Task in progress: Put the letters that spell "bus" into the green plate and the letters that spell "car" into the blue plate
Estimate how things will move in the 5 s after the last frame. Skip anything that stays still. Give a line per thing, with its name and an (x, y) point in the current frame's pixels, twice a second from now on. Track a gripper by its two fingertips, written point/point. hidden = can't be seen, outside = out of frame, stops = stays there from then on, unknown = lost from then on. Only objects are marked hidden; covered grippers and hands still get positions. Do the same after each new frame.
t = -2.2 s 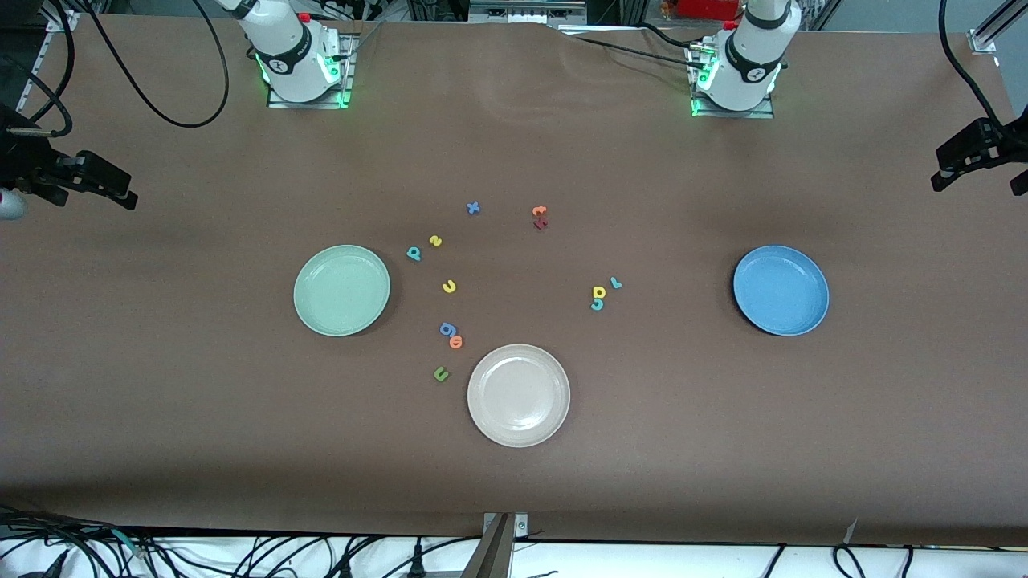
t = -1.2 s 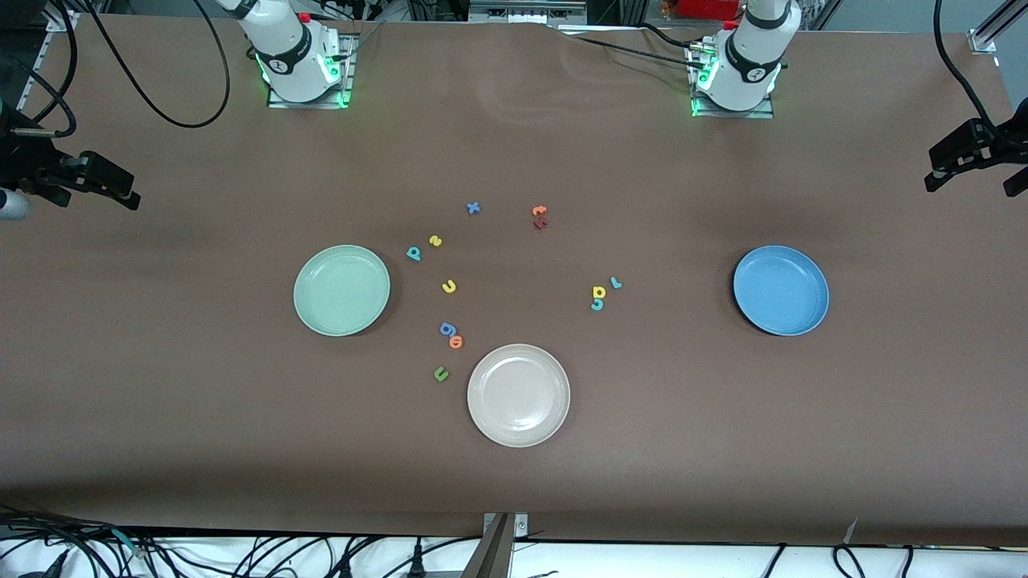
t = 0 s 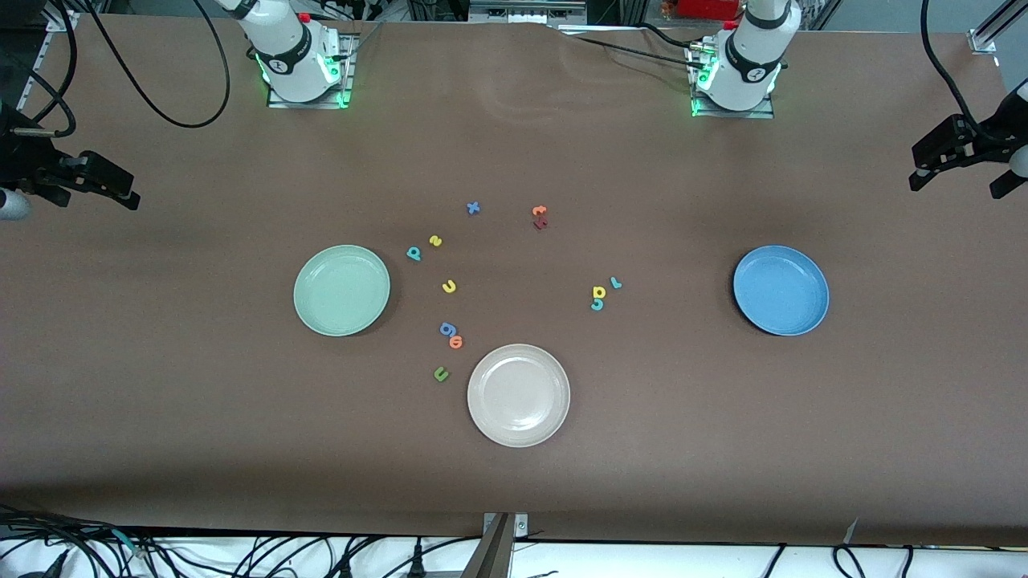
robot's left gripper: (914, 185)/(990, 191) (915, 184)/(991, 191) (922, 183)/(999, 190) (930, 184)/(1007, 189) (928, 188)/(1005, 193) (949, 184)/(1026, 188) (953, 179)/outside stops
robot's right gripper: (71, 201)/(134, 204) (71, 201)/(134, 204) (71, 201)/(134, 204) (71, 201)/(134, 204) (71, 201)/(134, 204) (71, 200)/(135, 203) (69, 197)/(133, 200) (72, 198)/(136, 201) (84, 199)/(148, 200) (136, 200)/(200, 197) (216, 226)/(276, 219)

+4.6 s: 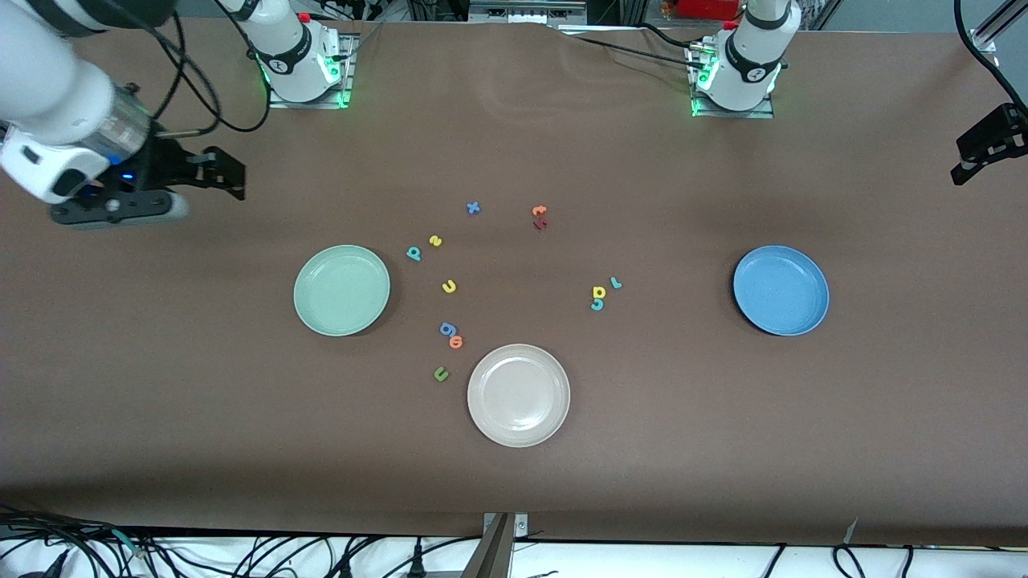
teal letter b: (413, 254) (413, 254) hidden hidden hidden hidden hidden hidden hidden hidden (350, 281)
robot's left gripper: (957, 178)/outside (955, 177)/outside (952, 174)/outside (926, 191)/(997, 195) (863, 219)/(921, 225) (772, 241)/(819, 249) (715, 238)/(760, 243) (648, 236)/(692, 234) (614, 253)/(652, 247) (604, 265)/(635, 254) (607, 276)/(633, 262)
robot's right gripper: (173, 201)/(235, 195) (251, 236)/(307, 228) (353, 258)/(399, 260) (383, 250)/(415, 259) (404, 245)/(430, 256) (398, 252)/(423, 264) (400, 252)/(422, 262) (406, 256)/(419, 262) (373, 265)/(388, 270) (330, 274)/(353, 281) (352, 262)/(392, 275)

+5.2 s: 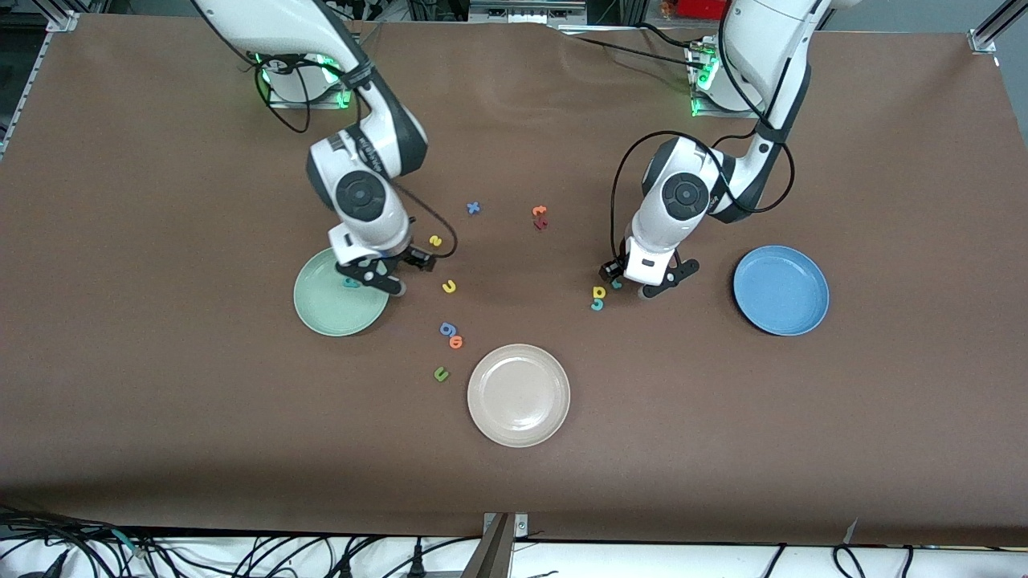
yellow letter s: (435, 241) hidden hidden hidden hidden hidden hidden hidden hidden (339, 276) (339, 276)
teal letter r: (615, 283) (615, 283) (615, 283) (615, 283) hidden hidden hidden hidden hidden (779, 279) hidden
robot's left gripper: (608, 278)/(632, 264) (607, 282)/(631, 268) (607, 283)/(631, 270) (609, 283)/(628, 273) (613, 282)/(620, 278) (618, 283)/(622, 282) (662, 290)/(667, 289) (726, 300)/(731, 300) (780, 293)/(785, 294) (781, 275)/(789, 277) (779, 275)/(795, 279)
robot's right gripper: (387, 252)/(422, 266) (411, 245)/(434, 259) (422, 237)/(443, 250) (423, 236)/(441, 248) (430, 239)/(440, 246) (417, 239)/(427, 245) (344, 263)/(356, 266) (313, 265)/(342, 272) (352, 261)/(393, 269) (399, 267)/(430, 272) (427, 281)/(456, 284)

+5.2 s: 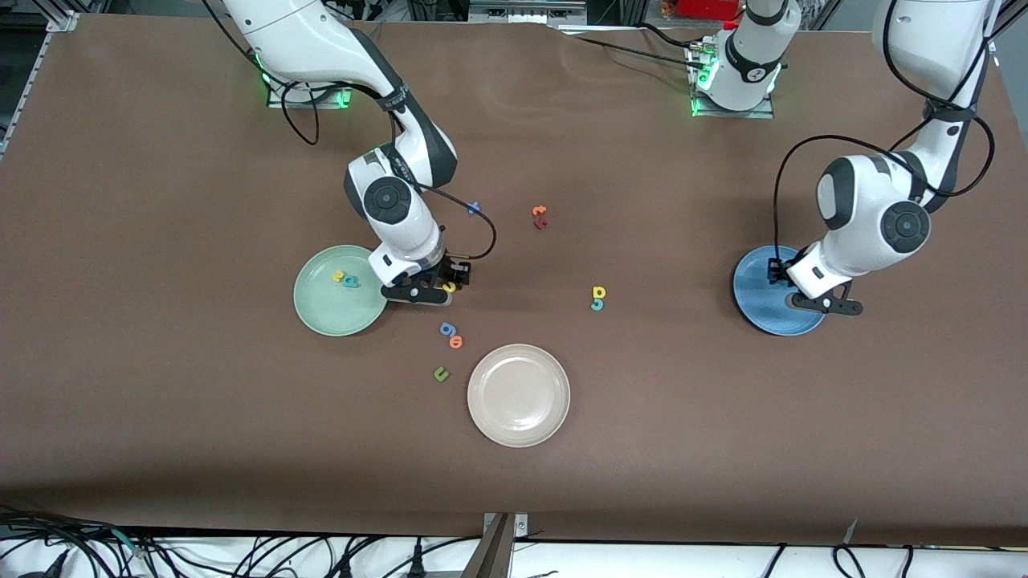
yellow letter u: (448, 286) (448, 286) hidden hidden hidden hidden (337, 300) stops
robot's left gripper: (772, 279)/(789, 282) (695, 277)/(713, 276) (632, 279)/(651, 276) (595, 286)/(619, 284) (595, 291)/(619, 291) (587, 292)/(611, 292) (588, 293)/(607, 293) (595, 295)/(600, 295) (646, 299)/(651, 300) (732, 297)/(737, 299) (784, 292)/(789, 294)
robot's right gripper: (430, 283)/(458, 286) (438, 285)/(462, 286) (436, 288)/(458, 288) (440, 289)/(453, 289) (402, 298)/(416, 298) (341, 295)/(356, 296) (320, 298)/(358, 300) (302, 277)/(353, 281) (197, 251)/(256, 247) (121, 220)/(186, 217) (111, 205)/(173, 205)

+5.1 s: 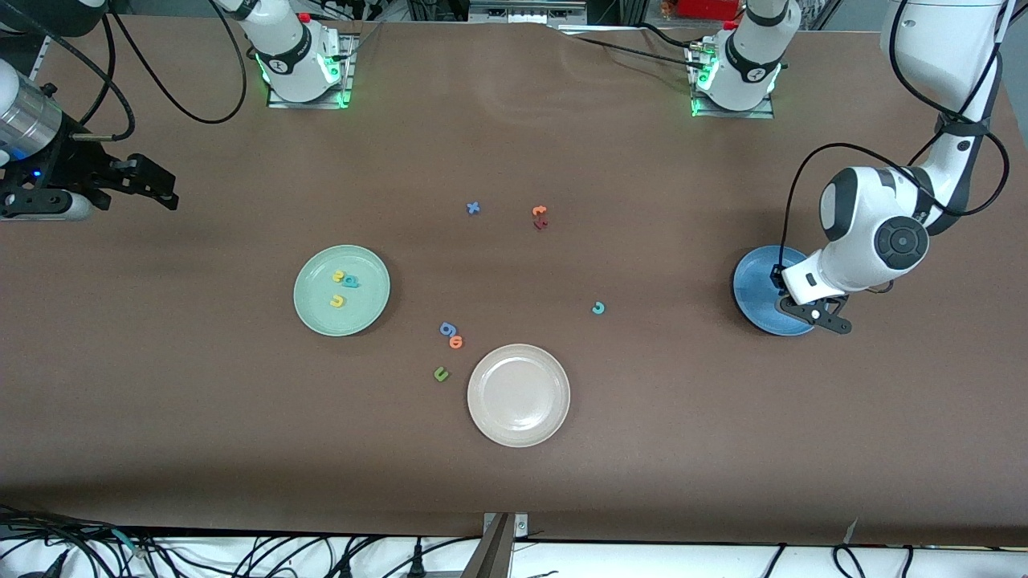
robot's left gripper: (782, 291)/(788, 293) (753, 287)/(782, 296) (653, 281)/(689, 283) (603, 294)/(636, 296) (585, 297)/(615, 307) (586, 296)/(613, 309) (588, 300)/(606, 309) (592, 305)/(602, 309) (640, 324)/(650, 329) (711, 309)/(720, 315) (748, 284)/(757, 290)
robot's right gripper: (110, 204)/(172, 205) (97, 197)/(159, 198) (90, 191)/(152, 192) (89, 191)/(151, 192) (88, 191)/(150, 192) (89, 191)/(151, 192) (89, 191)/(152, 192) (92, 191)/(155, 192) stops

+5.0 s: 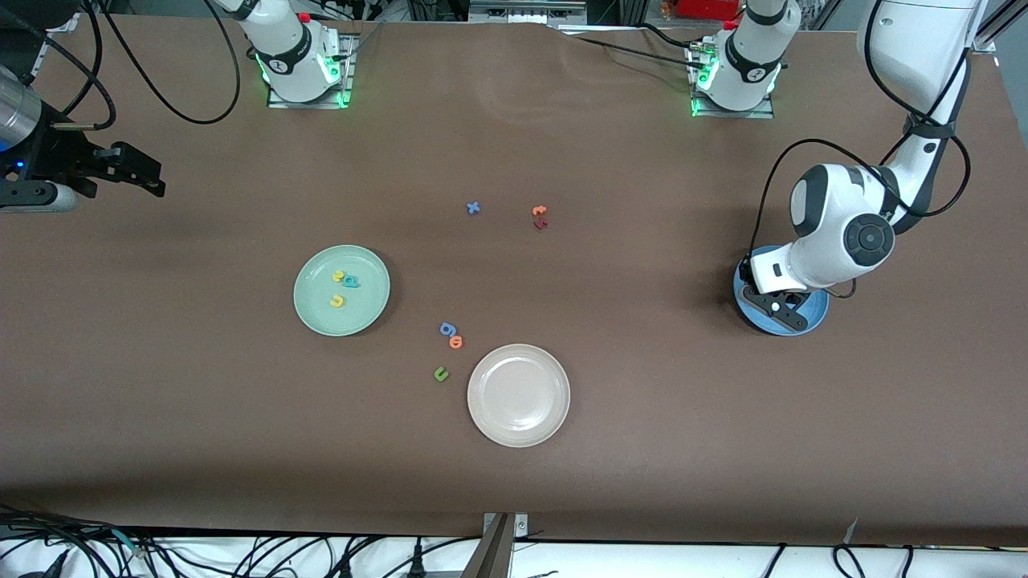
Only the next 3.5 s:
robot's left gripper: (747, 286)/(756, 291) (754, 279)/(770, 288) (792, 282)/(833, 299) (839, 275)/(889, 294) (924, 223)/(994, 247) (952, 183)/outside (935, 173)/(1009, 186) (910, 173)/(975, 166)

